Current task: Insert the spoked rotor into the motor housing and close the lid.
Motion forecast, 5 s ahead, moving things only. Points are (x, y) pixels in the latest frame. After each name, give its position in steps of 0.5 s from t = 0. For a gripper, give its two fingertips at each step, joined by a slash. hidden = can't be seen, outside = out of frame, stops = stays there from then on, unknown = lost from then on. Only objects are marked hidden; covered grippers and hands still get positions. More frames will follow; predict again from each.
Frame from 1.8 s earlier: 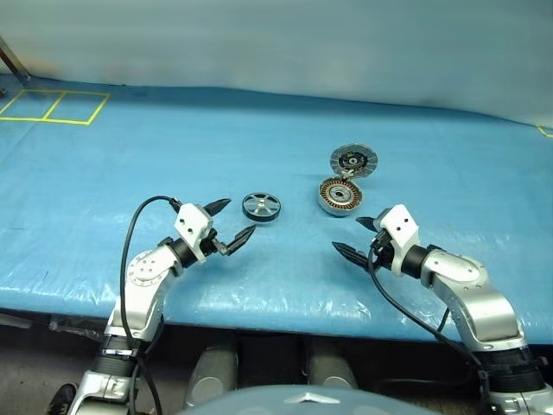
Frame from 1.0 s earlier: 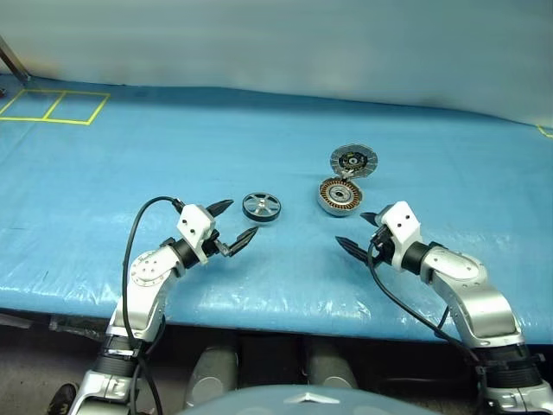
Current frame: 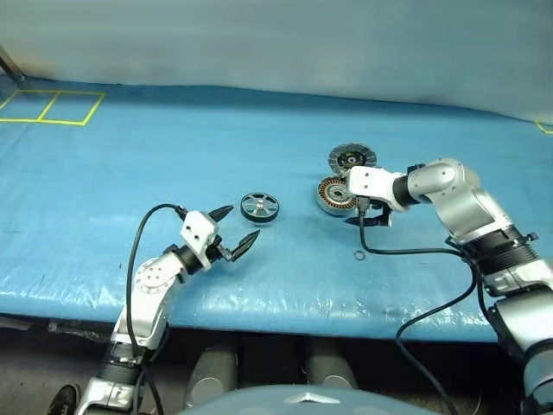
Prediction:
motor housing with copper coils: (340, 196) (340, 196) (340, 198) (325, 214) (304, 234) (292, 241) stops
round metal motor lid: (353, 161) (353, 161) (355, 163) (341, 179) (319, 197) (302, 202) stops
left gripper: (234, 206)/(260, 230) (231, 207)/(257, 231) (229, 207)/(256, 231) (227, 208)/(254, 231) (225, 209)/(252, 232) (224, 210)/(251, 233) (233, 209)/(260, 234) (240, 210)/(265, 237) (243, 210)/(267, 239) (243, 213)/(266, 242) (242, 217)/(265, 245)
right gripper: (344, 184)/(344, 221) (337, 187)/(336, 226) (338, 189)/(335, 218) (323, 208)/(320, 234) (302, 228)/(298, 256) (290, 236)/(284, 274) (326, 225)/(309, 258) (358, 234)/(334, 256) (373, 246)/(349, 258) (365, 250)/(353, 258) (351, 248)/(345, 253)

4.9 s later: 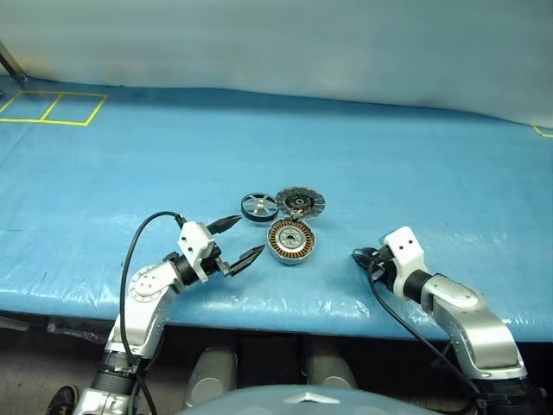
small metal washer: (357, 252) (329, 246) (301, 240) (291, 237) stops
left gripper: (242, 216)/(265, 245) (243, 218)/(266, 247) (243, 220)/(267, 250) (244, 222)/(267, 251) (245, 222)/(267, 251) (245, 223)/(267, 252) (245, 224)/(268, 253) (245, 225)/(268, 254) (245, 225)/(268, 255) (245, 227)/(267, 256) (244, 218)/(266, 248)
right gripper: (356, 249)/(351, 254) (329, 243)/(323, 249) (302, 236)/(296, 243) (291, 233)/(285, 241) (292, 233)/(286, 242) (293, 233)/(287, 242) (292, 233)/(287, 241) (294, 232)/(287, 242) (296, 227)/(285, 244) (295, 227)/(285, 241) (295, 234)/(291, 238)

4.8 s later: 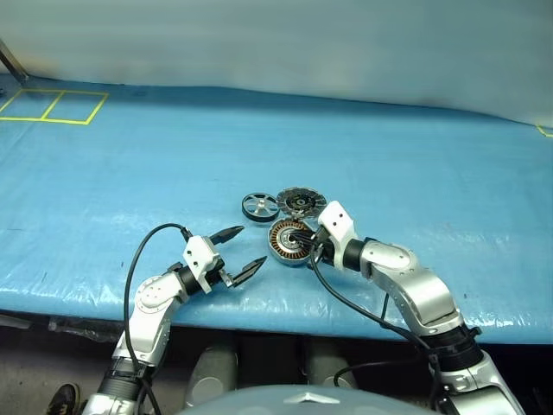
left gripper: (245, 227)/(267, 256) (244, 205)/(265, 237) (243, 183)/(262, 218) (256, 167)/(263, 203) (264, 180)/(261, 204) (271, 194)/(260, 205) (269, 191)/(257, 201) (279, 192)/(273, 201) (273, 195)/(267, 205) (268, 195)/(261, 205) (262, 199)/(254, 210)
right gripper: (292, 232)/(289, 236) (298, 236)/(295, 240) (305, 241)/(302, 245) (313, 246)/(310, 249) (318, 246)/(316, 250) (324, 246)/(321, 250) (321, 247)/(319, 251) stops

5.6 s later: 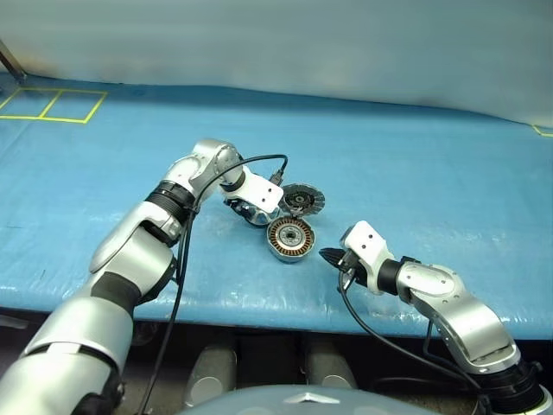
spoked rotor: (261, 210) (257, 213) (257, 210) (256, 207) (255, 207) (255, 207) (257, 208) (255, 211) (253, 214) (241, 208) (246, 203)
left gripper: (263, 206)/(253, 216) (262, 207)/(251, 219) (258, 201)/(248, 215) (251, 195)/(245, 213) (249, 188)/(242, 207) (261, 186)/(247, 205) (265, 196)/(253, 213) (261, 203)/(249, 216) (257, 209)/(246, 220) (243, 205)/(235, 214) (247, 198)/(242, 214)
right gripper: (321, 249)/(319, 252) (321, 248)/(318, 252) (323, 244)/(320, 247) (323, 241)/(321, 244) (323, 243)/(320, 246) (325, 245)/(322, 247) (326, 243)/(324, 245) (325, 242)/(323, 245) (324, 241)/(321, 245) (327, 239)/(324, 241) (328, 238)/(326, 241)

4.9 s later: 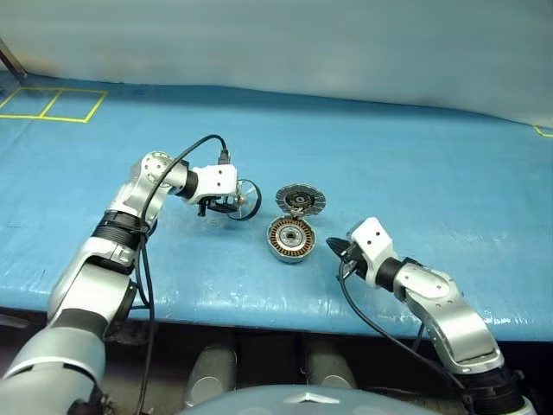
spoked rotor: (242, 200) (264, 216) (281, 224) (287, 226) (288, 226) (287, 227) (285, 230) (286, 232) (288, 238) stops
left gripper: (243, 195)/(238, 210) (262, 208)/(257, 228) (277, 214)/(272, 234) (282, 216)/(277, 235) (283, 216)/(277, 235) (284, 217)/(278, 237) (282, 219)/(275, 239) (284, 218)/(277, 239) (290, 209)/(284, 239) (281, 205)/(285, 237) (264, 215)/(275, 244)
right gripper: (328, 238)/(326, 240) (328, 241)/(326, 243) (326, 249)/(324, 251) (326, 251)/(324, 254) (327, 251)/(325, 254) (328, 252)/(325, 255) (327, 252)/(324, 254) (328, 251)/(325, 254) (330, 247)/(328, 249) (339, 227)/(336, 230) (332, 193)/(329, 196)

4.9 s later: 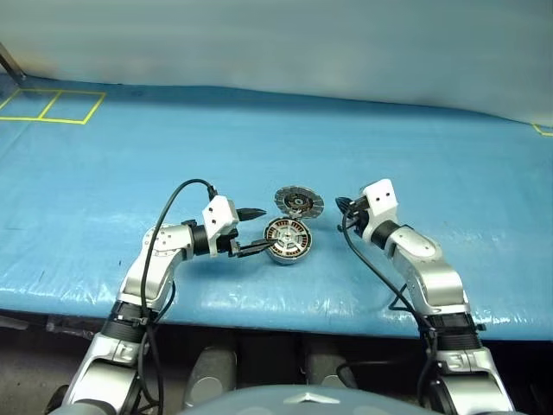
round metal motor lid: (299, 201) (298, 202) (288, 225) (285, 236) (284, 238) (283, 238) (283, 238) (286, 238) (288, 240) stops
left gripper: (266, 212)/(277, 241) (257, 227)/(268, 256) (250, 230)/(261, 258) (246, 232)/(257, 261) (245, 232)/(257, 260) (244, 232)/(256, 260) (242, 233)/(254, 260) (239, 233)/(251, 259) (240, 238)/(252, 264) stops
right gripper: (338, 197)/(335, 200) (307, 179)/(304, 182) (292, 210)/(290, 213) (287, 222)/(284, 225) (291, 218)/(277, 235) (291, 218)/(271, 242) (288, 220)/(269, 242) (289, 221)/(273, 244) (291, 222)/(275, 246) stops

